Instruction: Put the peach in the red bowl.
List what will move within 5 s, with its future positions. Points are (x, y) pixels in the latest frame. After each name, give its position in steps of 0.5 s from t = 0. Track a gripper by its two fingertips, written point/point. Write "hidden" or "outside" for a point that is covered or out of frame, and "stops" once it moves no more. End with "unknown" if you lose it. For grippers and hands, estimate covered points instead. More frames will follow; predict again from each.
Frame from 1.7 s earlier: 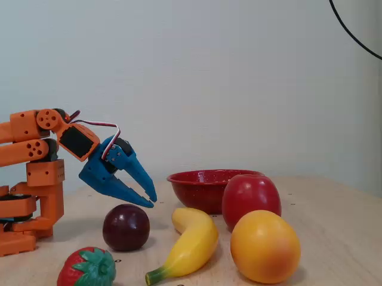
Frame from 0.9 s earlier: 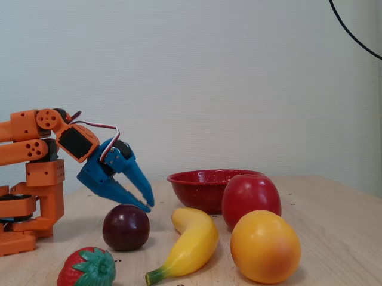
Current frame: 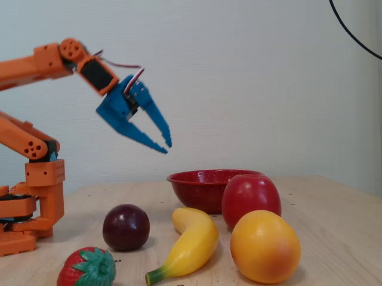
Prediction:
blue robot gripper: (167, 153)/(170, 146) (173, 166)/(206, 151) (179, 179)/(241, 157) (190, 203)/(270, 171) (205, 234)/(294, 192) (219, 265)/(318, 213) (229, 277)/(329, 221) (234, 278)/(333, 220) (235, 278)/(335, 223) (235, 278)/(333, 228) (235, 278)/(325, 240)

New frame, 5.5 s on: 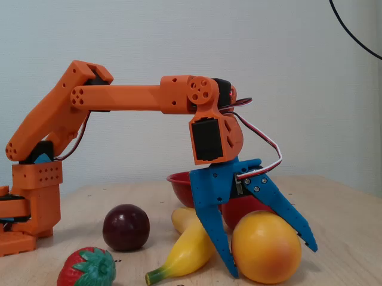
yellow-orange peach: (266, 247) (267, 247) (264, 246) (258, 189) (237, 67) (226, 113) (215, 158) (209, 181) (206, 188) stops
blue robot gripper: (236, 276)/(315, 250) (237, 275)/(314, 250) (234, 274)/(310, 250) (230, 213)/(301, 191) (229, 93)/(262, 58) (215, 132)/(249, 110) (200, 172)/(236, 162) (191, 187)/(233, 175) (187, 185)/(237, 163) (195, 127)/(227, 104) (174, 136)/(178, 131)

